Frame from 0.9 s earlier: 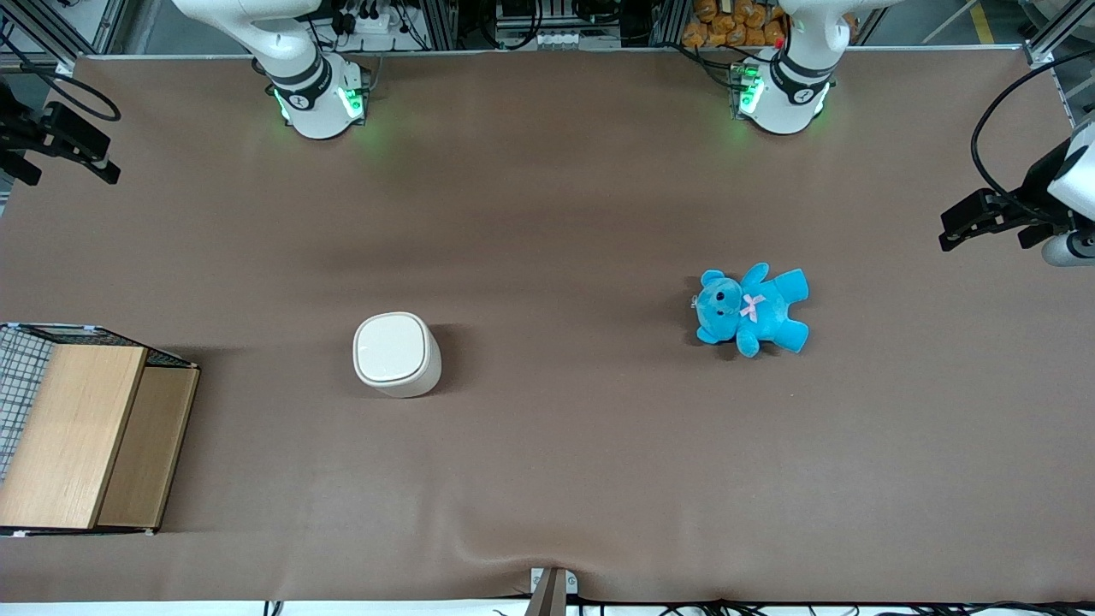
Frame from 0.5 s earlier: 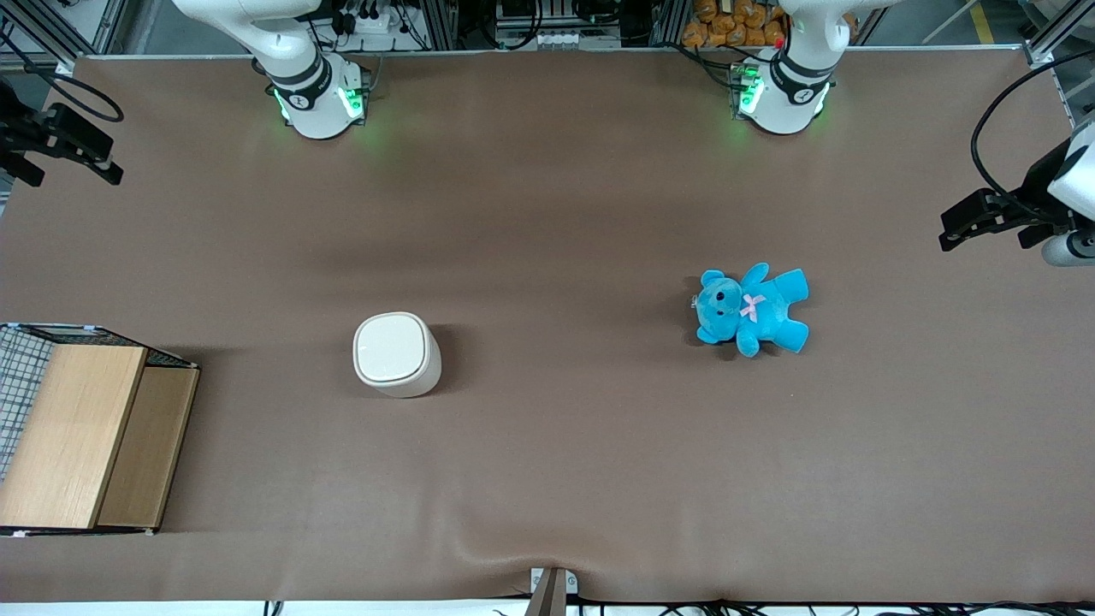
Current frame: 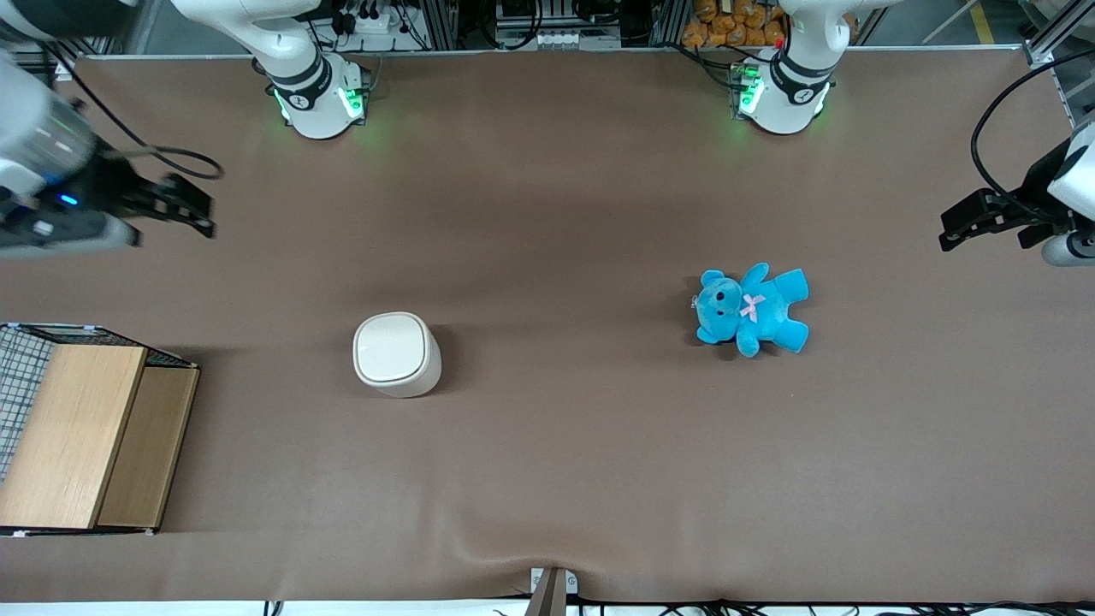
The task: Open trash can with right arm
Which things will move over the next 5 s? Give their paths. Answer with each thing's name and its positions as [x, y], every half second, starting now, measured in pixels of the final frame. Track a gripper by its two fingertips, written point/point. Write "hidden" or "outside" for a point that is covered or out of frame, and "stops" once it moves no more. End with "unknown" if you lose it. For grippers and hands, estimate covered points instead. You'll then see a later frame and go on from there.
gripper: [144, 241]/[212, 233] [270, 300]/[312, 294] [338, 338]/[339, 338] [356, 343]/[356, 343] [360, 347]/[361, 347] [361, 351]/[362, 351] [362, 353]/[363, 352] [350, 349]/[353, 349] [245, 325]/[292, 320] [107, 259]/[174, 261] [74, 218]/[145, 217]

